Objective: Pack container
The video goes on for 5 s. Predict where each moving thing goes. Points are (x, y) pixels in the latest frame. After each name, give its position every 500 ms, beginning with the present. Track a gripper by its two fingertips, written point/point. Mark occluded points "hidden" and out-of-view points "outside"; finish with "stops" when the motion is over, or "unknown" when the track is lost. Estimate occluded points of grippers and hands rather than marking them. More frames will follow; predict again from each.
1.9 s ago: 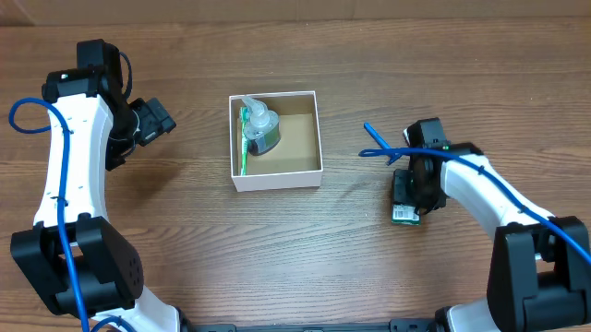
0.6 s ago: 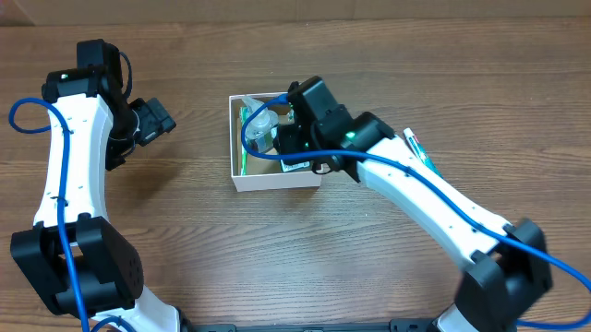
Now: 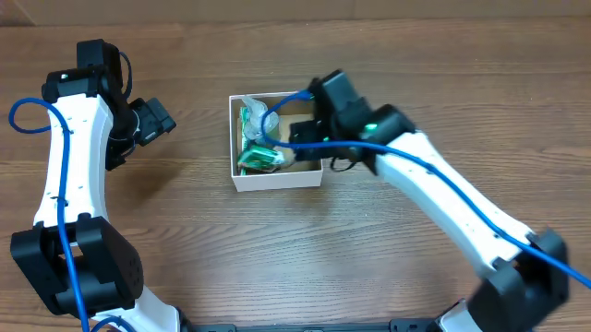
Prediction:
robot's right gripper: (290, 142)/(322, 137) (403, 118)/(442, 127) (407, 136)/(449, 142) (410, 146)/(455, 149) (414, 156)/(452, 159) (415, 163)/(440, 164) (419, 168)/(433, 168) (409, 161)/(440, 163) (405, 154)/(439, 157) (410, 156)/(435, 159) (420, 157)/(428, 158)

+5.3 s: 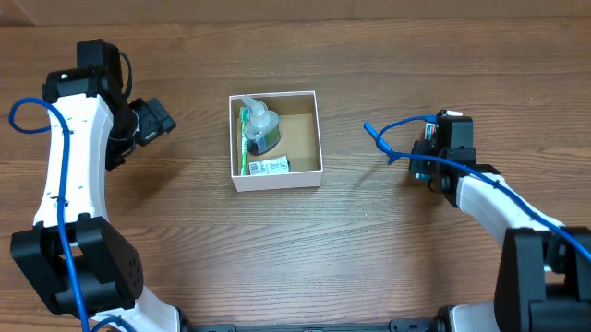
teal toothpaste tube: (427, 148) (396, 135) (321, 141) (299, 142) (295, 150) (297, 145) stops
robot's right gripper: (426, 149)/(429, 149) (391, 135)/(395, 135) (312, 143)/(316, 143) (295, 140)/(300, 140) (284, 138)/(302, 135) (348, 126)/(373, 125) (392, 134)/(432, 133) (373, 155)/(405, 144) (377, 153)/(395, 146) (383, 151)/(389, 149) (386, 115)/(398, 113)

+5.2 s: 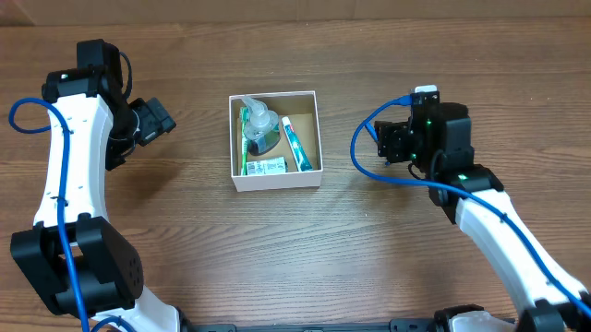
blue disposable razor: (382, 144) (382, 144) (382, 144) (383, 144) (378, 130) (369, 111) (310, 125) hidden (293, 157) stops
robot's right gripper: (376, 124)/(408, 120) (367, 150)/(395, 144) (372, 150)/(393, 144) (381, 147)/(388, 146) (384, 147)/(387, 146) (370, 119)/(373, 118) (303, 138)/(306, 137) (279, 141)/(318, 130) (320, 134)/(369, 122) (459, 225)/(507, 203) (459, 230)/(503, 221)

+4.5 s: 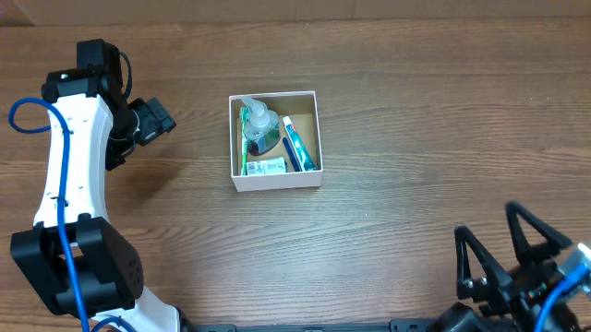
robot's right gripper: (459, 225)/(507, 203) (459, 230)/(503, 221) (487, 257)/(524, 241) (479, 280)/(512, 244) (382, 259)/(416, 219) (355, 242)/(391, 216) (358, 232)/(395, 212) (362, 228)/(402, 209) (384, 213)/(432, 201) (419, 198)/(468, 201) (451, 193)/(497, 209)

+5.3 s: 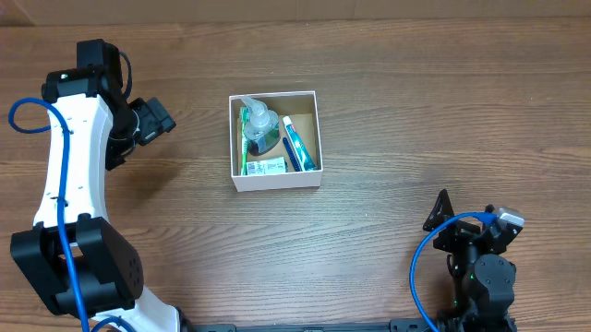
robot's left gripper: (126, 159)/(166, 131) (127, 159)/(167, 130) (112, 176)/(158, 146) (66, 284)/(124, 248) outside/(138, 307) (98, 234)/(149, 211) (137, 205)/(177, 185) (156, 211)/(194, 196) (162, 220)/(198, 203) (157, 234)/(191, 212) (155, 234)/(191, 214)

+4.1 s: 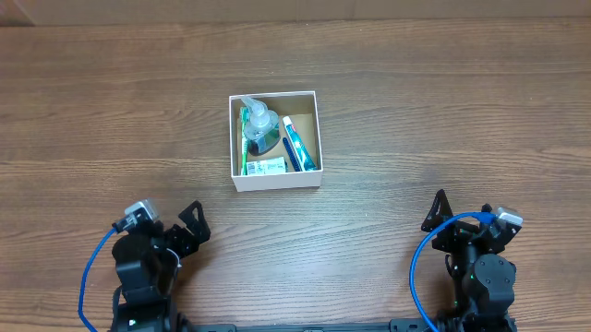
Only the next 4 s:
robot's left gripper: (162, 224)/(196, 205) (156, 234)/(191, 213) (155, 234)/(191, 214) (159, 230)/(196, 211) (169, 209)/(210, 201) (167, 206)/(208, 200) (167, 206)/(208, 200) (152, 205)/(201, 201) (150, 202)/(201, 204)

